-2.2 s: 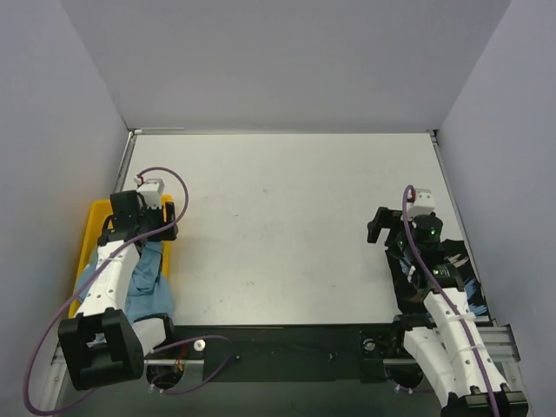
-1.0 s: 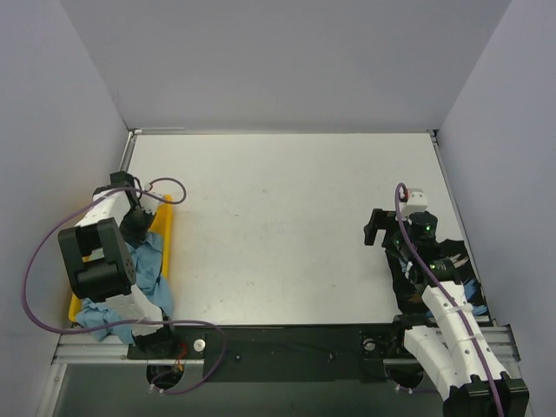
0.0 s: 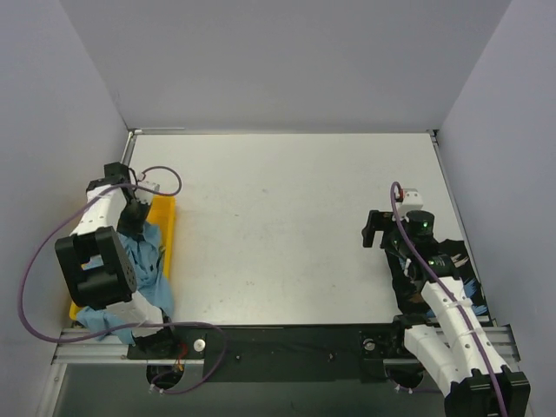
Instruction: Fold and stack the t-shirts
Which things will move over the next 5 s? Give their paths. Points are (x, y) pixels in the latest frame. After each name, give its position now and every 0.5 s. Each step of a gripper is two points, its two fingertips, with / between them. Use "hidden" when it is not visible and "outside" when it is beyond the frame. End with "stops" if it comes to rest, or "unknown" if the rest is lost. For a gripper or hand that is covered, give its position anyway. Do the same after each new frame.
light blue t-shirt: (129, 280) (212, 135) (298, 152) (317, 209) (299, 213) (309, 253) (319, 289) (319, 289) (319, 289) (312, 180) (300, 196)
robot's left gripper: (137, 239)/(137, 239) (240, 129)/(240, 129) (294, 228)/(297, 243) (233, 186)/(247, 205) (180, 191)/(202, 200) (181, 184)/(203, 194) (238, 235)/(248, 255) (254, 267)/(260, 286) (260, 286)/(260, 286) (233, 170)/(233, 170) (198, 183)/(198, 183)
robot's right gripper: (362, 231)/(395, 231) (364, 199)/(398, 198) (367, 205)/(400, 210) (332, 238)/(362, 240) (278, 244)/(280, 243) (341, 204)/(343, 203) (372, 228)/(392, 234) (336, 227)/(356, 226) (341, 226)/(344, 226) (367, 135)/(370, 135) (364, 228)/(367, 228)

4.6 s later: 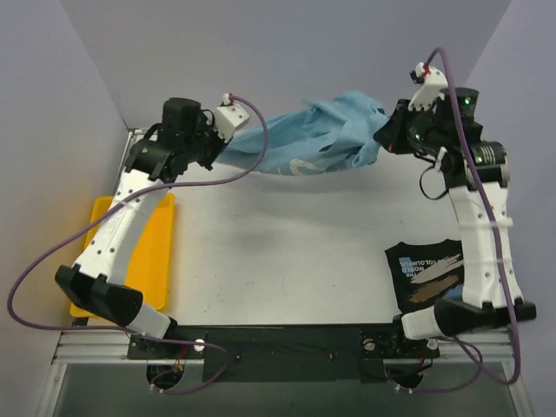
light blue t-shirt: (311, 141) (296, 215) (295, 242) (299, 252) (299, 253) (297, 193) (287, 179) (282, 221) (285, 243) (283, 228) (284, 218)
robot's left gripper: (220, 150)/(220, 150) (199, 197)/(199, 197) (199, 201)/(199, 201) (202, 204)/(202, 204) (200, 200)/(200, 200) (181, 150)/(181, 150) (74, 109)/(74, 109) (75, 122)/(75, 122) (125, 154)/(125, 154) (194, 156)/(194, 156) (198, 145)/(198, 145)
robot's right gripper: (375, 136)/(378, 136) (364, 246)/(367, 246) (351, 290)/(373, 295) (347, 213)/(371, 210) (350, 229)/(353, 229) (378, 156)/(381, 156) (466, 162)/(470, 160) (449, 176)/(454, 174) (425, 168)/(429, 167) (353, 149)/(355, 149) (361, 132)/(363, 132)

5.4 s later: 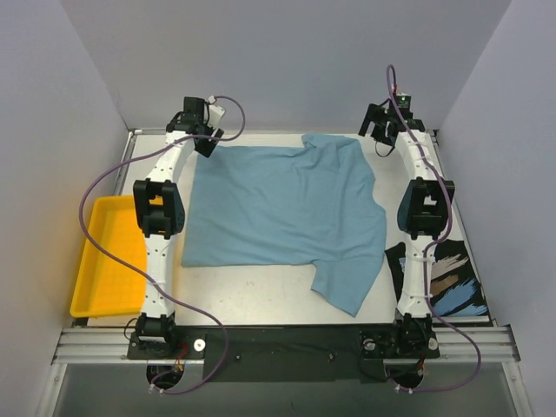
light blue t-shirt: (288, 212) (288, 212) (288, 212) (289, 208) (294, 180) (283, 199) (278, 158) (294, 135) (300, 168) (290, 212) (286, 226)
robot's left gripper: (188, 140)/(206, 151) (196, 199)/(205, 218) (193, 249)/(195, 272) (192, 250)/(192, 250) (155, 146)/(155, 146) (105, 101)/(105, 101) (152, 64)/(152, 64) (147, 42)/(147, 42) (180, 196)/(180, 196) (178, 264)/(178, 264) (181, 256)/(181, 256)
robot's right gripper: (361, 133)/(386, 141) (363, 204)/(394, 212) (350, 287)/(379, 296) (358, 286)/(360, 287) (428, 167)/(431, 168) (480, 158)/(483, 159) (414, 49)/(417, 51) (460, 27)/(462, 29) (390, 219)/(392, 221) (375, 288)/(377, 289) (363, 242)/(366, 243)

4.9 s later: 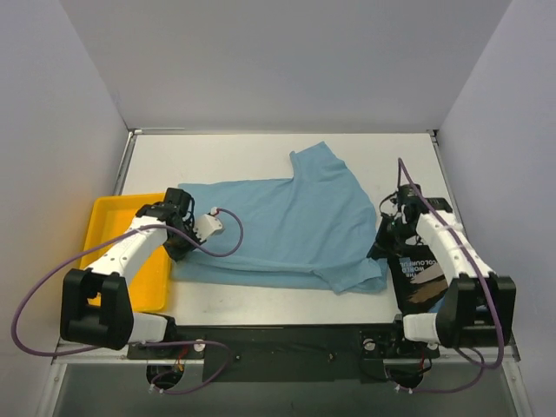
light blue t-shirt: (286, 227) (286, 222) (286, 222) (286, 222) (286, 222) (284, 222) (283, 227) (286, 238) (286, 246) stops
robot's left gripper: (182, 258)/(182, 258) (180, 253)/(180, 253) (181, 245)/(181, 245) (173, 205)/(181, 212) (199, 246)/(203, 258) (191, 267)/(191, 267) (185, 270)/(185, 270) (184, 280)/(184, 280) (184, 269)/(184, 283) (189, 194)/(196, 204) (183, 192)/(190, 203)
robot's right gripper: (367, 256)/(370, 257) (360, 227)/(362, 228) (360, 224)/(362, 224) (365, 205)/(377, 207) (373, 255)/(388, 259) (376, 273)/(379, 274) (382, 275)/(384, 276) (387, 286)/(390, 287) (378, 263)/(398, 270) (354, 172)/(374, 178) (338, 181)/(353, 187)

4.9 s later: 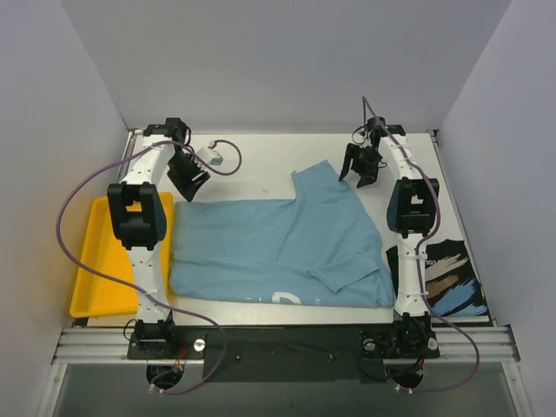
light blue t-shirt: (286, 246) (286, 246) (286, 246) (288, 244) (286, 247) (283, 260) (277, 242) (282, 256) stops
robot's left gripper: (184, 190)/(191, 201) (184, 200)/(189, 211) (184, 198)/(189, 209) (184, 200)/(187, 206) (191, 203)/(191, 203) (175, 228)/(175, 228) (177, 177)/(177, 177) (178, 222)/(178, 222) (178, 230)/(178, 230) stops
robot's right gripper: (339, 181)/(356, 187) (334, 180)/(339, 183) (336, 179)/(338, 181) (341, 169)/(342, 171) (347, 177)/(348, 178) (365, 239)/(367, 240) (369, 204)/(371, 205) (364, 253)/(367, 254) (364, 259)/(371, 262) (363, 246)/(376, 252) (364, 254)/(367, 256)

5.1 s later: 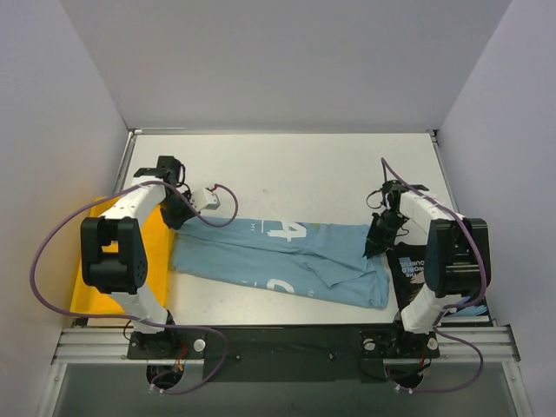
robot's left gripper: (179, 228)/(179, 228) (181, 186)/(181, 186) (187, 205)/(187, 205) (181, 219)/(181, 219) (177, 222)/(178, 231) (202, 208)/(202, 208) (212, 227)/(212, 227) (204, 247)/(204, 247) (215, 223)/(215, 223) (200, 251)/(200, 251) (199, 246)/(199, 246)
robot's right gripper: (364, 256)/(367, 257) (373, 209)/(376, 210) (368, 232)/(371, 233) (374, 247)/(376, 248) (370, 251)/(382, 258) (344, 227)/(347, 227) (337, 255)/(339, 255) (339, 253)/(341, 253) (317, 237)/(320, 237) (278, 248)/(281, 248) (286, 241)/(288, 240)

